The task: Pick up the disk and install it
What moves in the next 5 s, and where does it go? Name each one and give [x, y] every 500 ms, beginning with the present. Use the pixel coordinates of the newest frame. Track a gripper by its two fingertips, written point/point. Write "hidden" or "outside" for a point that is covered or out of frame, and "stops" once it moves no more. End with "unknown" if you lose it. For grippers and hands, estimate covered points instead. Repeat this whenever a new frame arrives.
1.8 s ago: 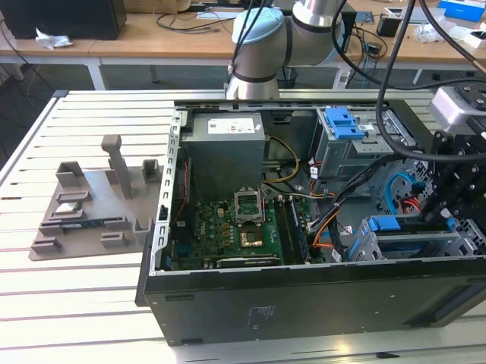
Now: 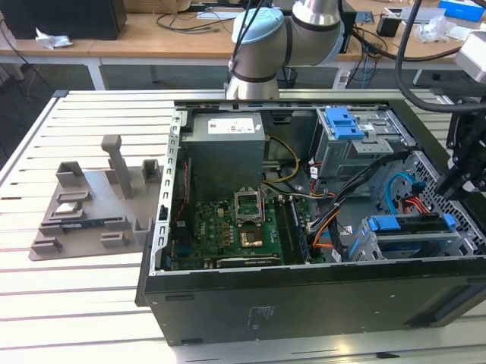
black robot gripper: [437, 191]/[446, 199] [440, 185]/[450, 193] [444, 178]/[454, 187] [452, 165]/[462, 177] [454, 161]/[465, 174] [455, 161]/[465, 173] [457, 164]/[463, 171] [456, 165]/[462, 171] [443, 165]/[449, 172] [426, 169]/[431, 176] [421, 171]/[427, 178]

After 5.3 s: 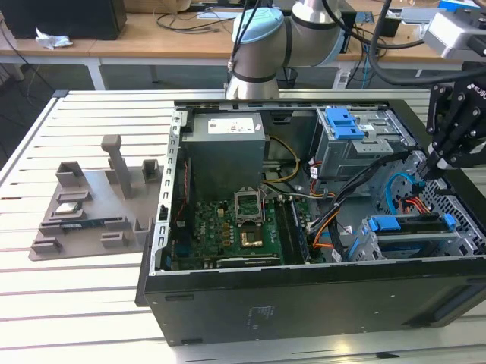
black robot gripper: [418, 173]/[424, 180] [415, 170]/[425, 186] [410, 179]/[419, 193] [409, 185]/[416, 196] [410, 190]/[414, 197] [409, 191]/[413, 197] [408, 191]/[411, 197] [406, 192]/[410, 198] [404, 196]/[408, 201] [401, 200]/[405, 205] [402, 203]/[406, 208]

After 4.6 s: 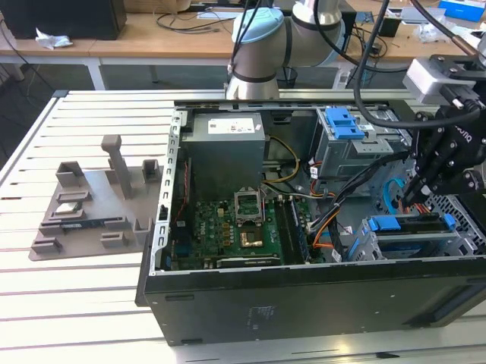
black robot gripper: [401, 201]/[405, 206] [402, 204]/[406, 209] [404, 209]/[408, 214] [407, 214]/[411, 219] [410, 215]/[413, 220] [410, 215]/[414, 221] [411, 215]/[415, 221] [410, 216]/[414, 222] [410, 217]/[414, 223] [409, 218]/[415, 225] [415, 206]/[423, 216]

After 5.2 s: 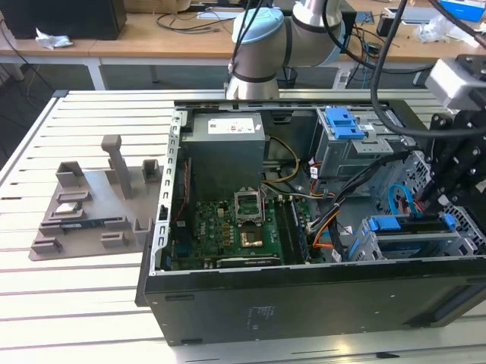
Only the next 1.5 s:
black robot gripper: [418, 200]/[427, 212] [422, 196]/[428, 203] [425, 194]/[430, 199] [426, 193]/[431, 198]

